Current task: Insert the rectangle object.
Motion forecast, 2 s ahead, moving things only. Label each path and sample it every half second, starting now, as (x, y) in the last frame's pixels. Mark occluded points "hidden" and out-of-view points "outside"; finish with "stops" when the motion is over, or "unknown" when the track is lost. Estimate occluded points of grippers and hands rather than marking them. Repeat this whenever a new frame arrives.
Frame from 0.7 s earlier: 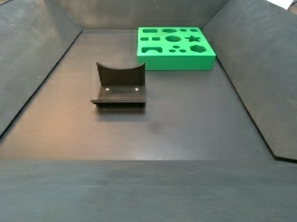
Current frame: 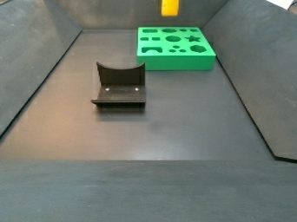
yellow rectangular peg: (170, 7) (160, 12) (151, 12) (149, 14) (150, 15)

